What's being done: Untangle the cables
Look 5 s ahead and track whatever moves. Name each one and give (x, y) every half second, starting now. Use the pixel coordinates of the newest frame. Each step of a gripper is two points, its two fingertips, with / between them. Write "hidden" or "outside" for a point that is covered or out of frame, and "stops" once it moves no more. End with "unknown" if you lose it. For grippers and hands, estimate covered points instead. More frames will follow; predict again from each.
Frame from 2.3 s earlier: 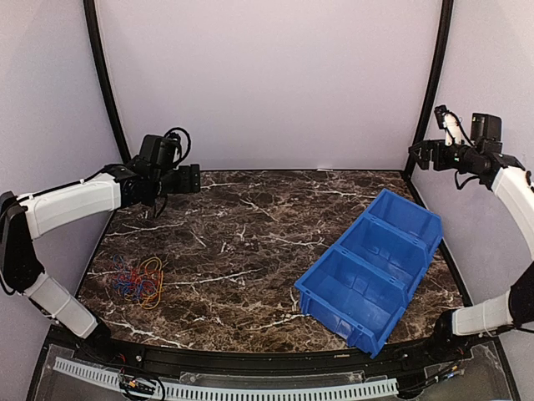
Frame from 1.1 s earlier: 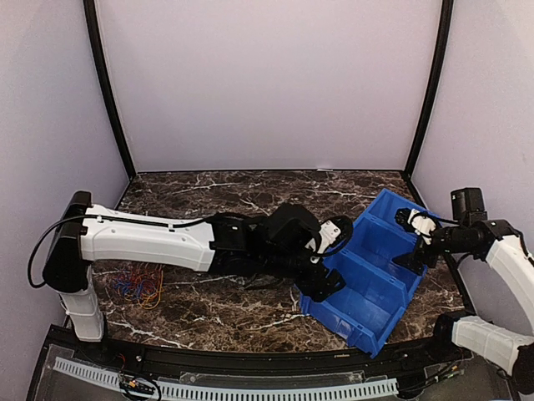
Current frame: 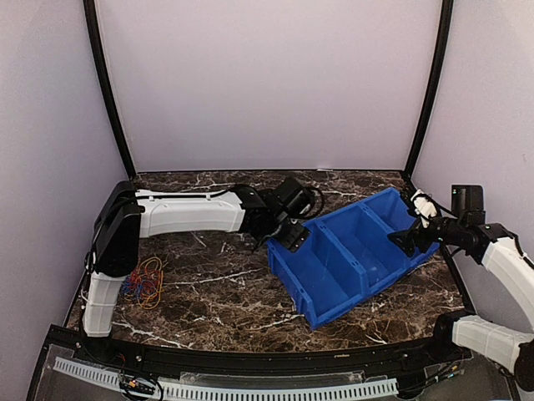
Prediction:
blue three-compartment bin: (350, 255) (314, 230) (314, 230) (314, 230) (314, 230) (303, 228) (284, 226) (281, 226) (284, 223) (289, 217) (292, 215)
long yellow cable: (150, 282) (150, 282) (150, 282) (150, 282) (150, 282) (150, 282) (150, 282) (150, 282) (150, 282) (150, 282) (172, 287)
short yellow cable: (149, 287) (149, 287) (149, 287) (149, 287) (149, 287) (149, 287) (149, 287) (149, 287) (149, 287) (149, 287) (170, 292)
red cable: (135, 282) (135, 282) (135, 282) (135, 282) (135, 282) (135, 282) (135, 282) (135, 282) (135, 282) (135, 282) (157, 288)
blue cable: (129, 282) (129, 282) (129, 282) (129, 282) (129, 282) (129, 282) (129, 282) (129, 282) (129, 282) (129, 282) (151, 288)
robot's left gripper: (275, 218)/(299, 237) (238, 189)/(263, 202) (257, 151)/(294, 148) (263, 134)/(292, 108) (263, 125)/(288, 96) (239, 176)/(268, 170) (189, 211)/(223, 217) (195, 244)/(208, 244) (210, 239)/(220, 240) (178, 229)/(208, 230) (142, 281)/(176, 281)
robot's right gripper: (389, 236)/(409, 212) (388, 237)/(408, 214) (387, 238)/(406, 217) (385, 230)/(404, 211) (387, 233)/(406, 213) (380, 232)/(390, 219) (353, 220)/(364, 207) (366, 238)/(377, 219) (365, 242)/(376, 221) stops

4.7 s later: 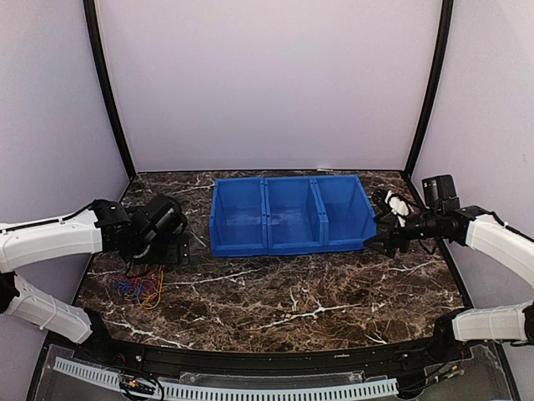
long yellow cable: (150, 282) (193, 292) (235, 302) (257, 304) (263, 302) (267, 301) (267, 301) (267, 301) (267, 301) (266, 299) (267, 290)
short yellow cable: (149, 287) (190, 297) (231, 308) (253, 311) (259, 309) (264, 307) stops
red cable: (135, 282) (177, 293) (219, 304) (240, 308) (247, 306) (252, 305) (252, 305) (252, 305) (251, 305) (247, 307) (243, 311)
blue cable: (129, 282) (172, 294) (214, 306) (236, 310) (243, 310) (248, 309) (248, 309) (248, 309) (247, 309) (245, 311) (244, 314)
robot's left gripper: (151, 253)/(186, 252) (162, 288)/(191, 288) (253, 309)/(275, 320) (264, 280)/(288, 304) (226, 227)/(255, 246) (223, 216)/(245, 234) (210, 194)/(235, 211) (209, 200)/(234, 218) (210, 199)/(235, 217) (231, 219)/(257, 239) (250, 255)/(273, 275)
robot's right gripper: (365, 243)/(375, 220) (365, 244)/(374, 221) (365, 244)/(375, 221) (365, 244)/(374, 222) (326, 256)/(326, 238) (298, 278)/(295, 263) (291, 296)/(289, 281) (282, 295)/(283, 287) (279, 296)/(279, 295) (280, 277)/(280, 277) (275, 269)/(275, 268)

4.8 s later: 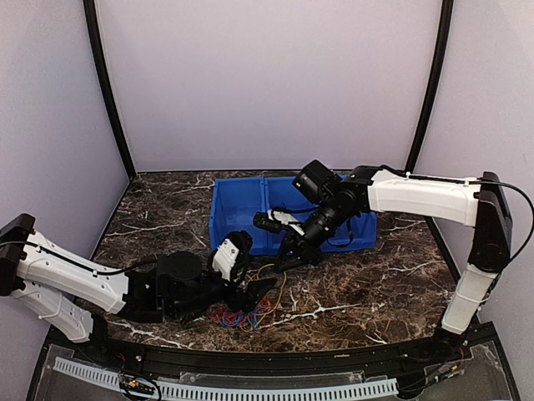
long yellow cable: (267, 294) (268, 283) (278, 238) (290, 225) (290, 246) (289, 244) (287, 254) (271, 267) (234, 254) (220, 247) (187, 202)
short yellow cable: (261, 306) (263, 302) (277, 298) (279, 296) (283, 299) (285, 300) (286, 298) (272, 288) (234, 280) (227, 282) (224, 282)
red cable: (240, 311) (248, 311) (260, 307) (259, 310) (259, 314) (258, 315) (259, 314) (257, 311) (245, 305) (244, 308) (242, 318)
blue cable: (242, 314) (250, 315) (261, 315) (259, 317) (255, 318) (255, 319) (255, 319) (254, 318) (243, 313) (242, 316) (241, 327)
robot's left gripper: (253, 257)/(275, 279) (247, 261)/(269, 275) (240, 279)/(260, 291) (231, 280)/(252, 293) (234, 250)/(256, 270) (289, 266)/(305, 287) (298, 264)/(301, 267) (270, 236)/(270, 237) (241, 224)/(242, 224) (224, 220)/(224, 220) (210, 172)/(210, 172)
robot's right gripper: (275, 271)/(275, 270) (273, 260)/(273, 259) (282, 183)/(282, 183) (300, 162)/(300, 161) (290, 193)/(290, 193) (288, 187)/(288, 186) (288, 185)/(288, 184) (293, 223)/(288, 206) (266, 281)/(262, 265) (247, 284)/(247, 274) (247, 304)/(247, 304)

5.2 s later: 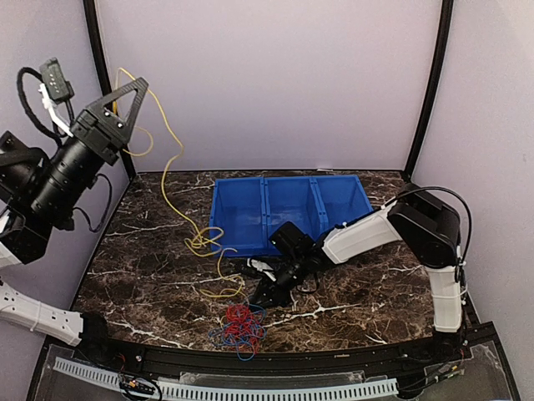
long yellow cable: (171, 180) (162, 162) (202, 197) (219, 194) (236, 173) (240, 163) stops
short yellow cable: (222, 282) (215, 315) stops
robot's left gripper: (148, 83)/(148, 83) (152, 75)/(153, 75) (214, 138)/(215, 138) (236, 142)/(237, 143) (247, 95)/(248, 95) (254, 85)/(254, 85) (255, 82)/(256, 82) (255, 81)/(256, 81) (255, 81)/(255, 81) (253, 79)/(254, 79) (249, 78)/(250, 78)
robot's right gripper: (251, 310)/(251, 309) (254, 312)/(254, 306) (301, 261)/(296, 240) (332, 241)/(331, 224) (299, 246)/(295, 224) (276, 251)/(272, 229) (268, 245)/(265, 231) (261, 245)/(259, 236) (260, 244)/(258, 236) (257, 249)/(255, 243) (252, 241)/(252, 241)

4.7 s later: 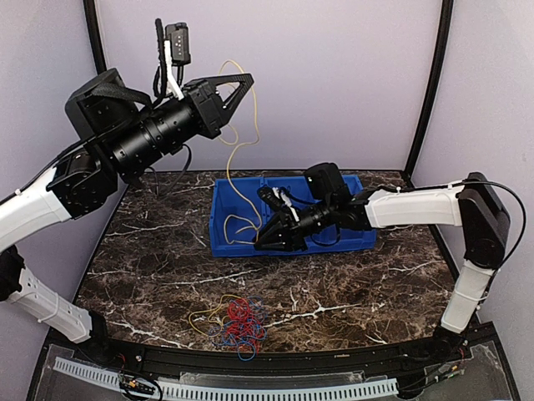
long yellow cable: (239, 162) (236, 160) (228, 147) (218, 144) (208, 151) (226, 157) (228, 161) (229, 190) (234, 218) (234, 223) (235, 224)
robot's left gripper: (251, 79)/(251, 79) (249, 77)/(249, 77) (211, 24)/(212, 23) (203, 25)/(203, 25) (188, 36)/(189, 36) (253, 63)/(254, 63) (235, 64)/(236, 64) (248, 131)/(248, 131) (249, 171)/(249, 171) (242, 200)/(254, 201) (214, 183)/(247, 183)
robot's right gripper: (255, 248)/(254, 243) (252, 242)/(252, 242) (258, 263)/(258, 263) (262, 253)/(262, 253) (264, 254)/(264, 254) (276, 239)/(275, 227) (317, 257)/(317, 238) (320, 253)/(321, 233) (320, 255)/(320, 235) (320, 256)/(319, 236) (304, 184)/(304, 167)

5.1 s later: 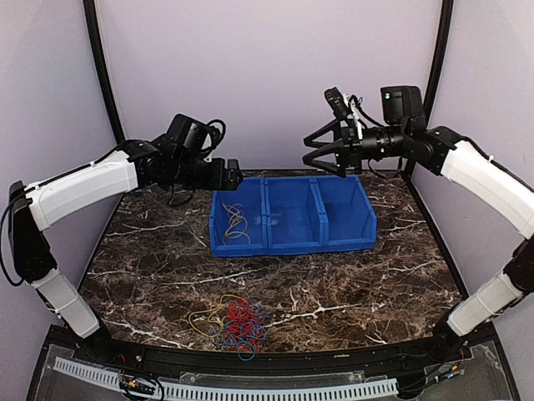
short yellow cable: (214, 315) (214, 315) (214, 315) (214, 315) (214, 315) (221, 298) (229, 280) (239, 273) (247, 264) (242, 259) (231, 241)
robot's left gripper: (209, 180)/(242, 180) (236, 162)/(262, 137) (219, 108)/(240, 68) (150, 187)/(182, 177) (150, 225)/(170, 222) (160, 232)/(179, 230) (179, 232)/(197, 233) (230, 244)/(241, 251) (240, 254)/(247, 259) (245, 238)/(246, 238) (217, 198)/(217, 198)
robot's right gripper: (304, 162)/(305, 145) (301, 197)/(306, 181) (279, 248)/(280, 231) (256, 276)/(254, 260) (227, 296)/(228, 287) (229, 296)/(229, 295) (226, 274)/(226, 274) (251, 241)/(251, 240) (262, 228)/(262, 228) (261, 235)/(262, 226) (250, 277)/(251, 259)

